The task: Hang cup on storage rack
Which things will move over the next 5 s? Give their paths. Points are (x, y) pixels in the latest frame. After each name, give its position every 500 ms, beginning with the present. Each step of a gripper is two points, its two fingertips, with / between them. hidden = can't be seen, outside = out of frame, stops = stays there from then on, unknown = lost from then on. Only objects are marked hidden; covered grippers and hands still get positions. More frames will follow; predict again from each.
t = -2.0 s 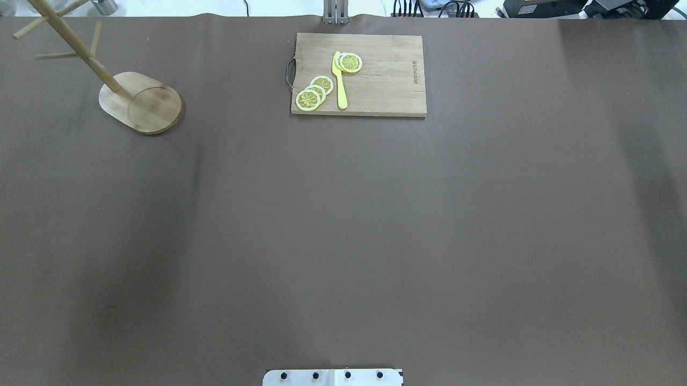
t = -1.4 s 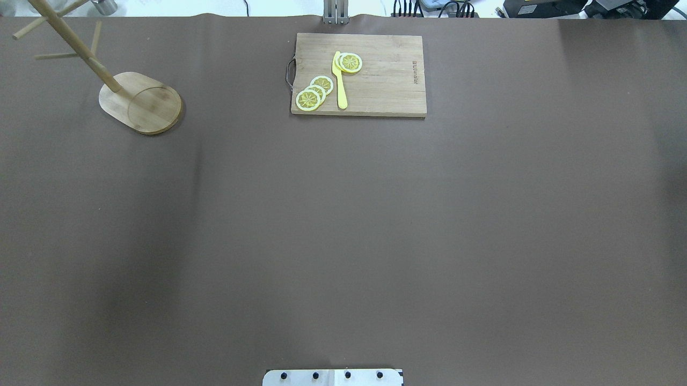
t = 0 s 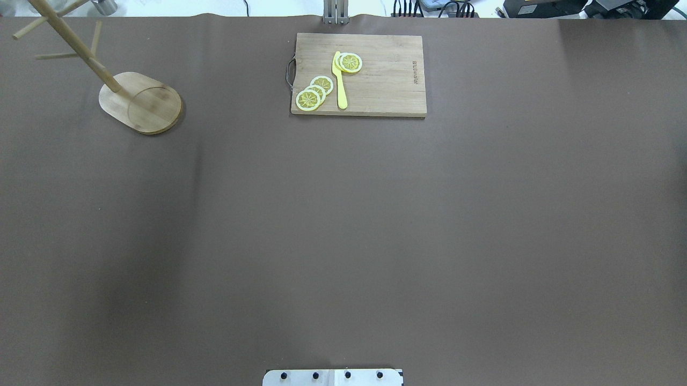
dark teal mug: hidden hidden hidden hidden hidden (684, 39) (597, 60) (447, 98) (372, 144) (347, 168) (340, 177)
robot's right gripper: outside outside outside outside outside outside (652, 21)/(654, 21) (465, 83)/(466, 83) (393, 131)/(395, 130) (367, 155)/(368, 154) (359, 163)/(361, 163)

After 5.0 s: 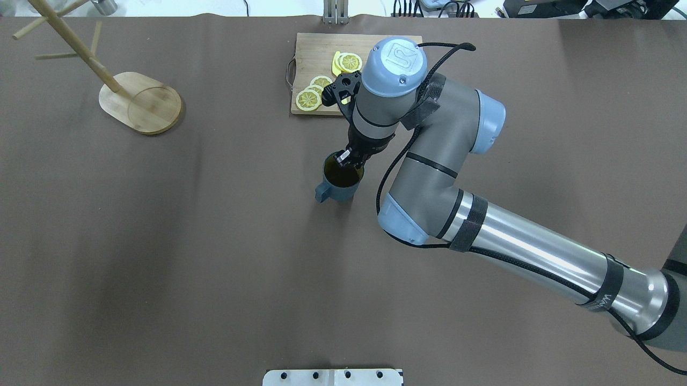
robot's left gripper: outside outside outside outside (29, 76)/(63, 90) (161, 110)/(187, 131) (252, 152)/(278, 177) (288, 187)/(314, 213) (307, 186)/(333, 212) (314, 184)/(332, 200) (316, 176)/(323, 183)
robot's right gripper: (359, 163)/(361, 163) (356, 166)/(358, 165) (321, 161)/(353, 147) (360, 136)/(399, 127) (440, 106)/(479, 108) (483, 112)/(521, 115) (494, 110)/(532, 114) (498, 105)/(536, 110) stops

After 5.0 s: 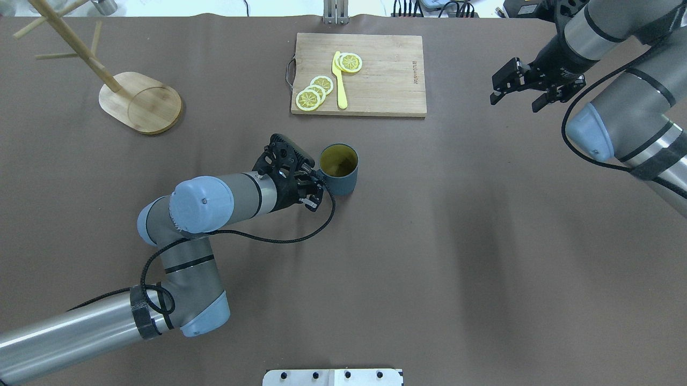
dark teal mug: (337, 170) (325, 125) (283, 99) (236, 75) (194, 53) (166, 34) (138, 15) (119, 3) (112, 1) stops
robot's left gripper: (316, 176)/(323, 183) (306, 140)/(313, 144) (267, 87)/(274, 86) (228, 75)/(231, 70) (178, 87)/(177, 80) (145, 67)/(140, 58) (135, 28)/(126, 17) (126, 11)/(117, 1) (125, 5)/outside (120, 3)/outside (117, 8)/outside
robot's right gripper: (493, 102)/(532, 108) (491, 100)/(530, 107) (484, 96)/(524, 104) (475, 96)/(515, 104) (468, 96)/(508, 103) (465, 94)/(505, 101) (463, 93)/(503, 100) (460, 96)/(501, 102) (459, 97)/(499, 103) stops

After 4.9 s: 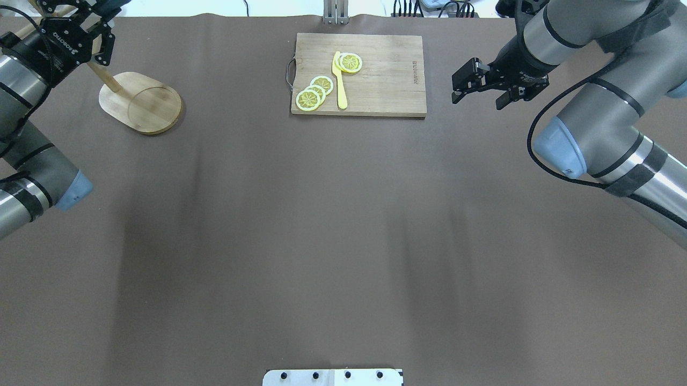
dark teal mug: (107, 1) (108, 1) (104, 5) (97, 9) (89, 13) (91, 18) stops
robot's left gripper: (118, 7)/outside (114, 11)/(105, 2) (107, 18)/(98, 9) (101, 22)/(92, 13) (96, 25)/(87, 16) (101, 36)/(71, 8) (92, 45)/(46, 5) (46, 58)/outside outside outside outside
robot's right gripper: (455, 100)/(496, 105) (453, 100)/(494, 105) (451, 101)/(492, 106) (451, 102)/(491, 107) (450, 103)/(491, 108) (450, 103)/(491, 108) (450, 103)/(491, 107) (451, 104)/(492, 109) (504, 96)/(544, 103) (620, 97)/(664, 102) outside

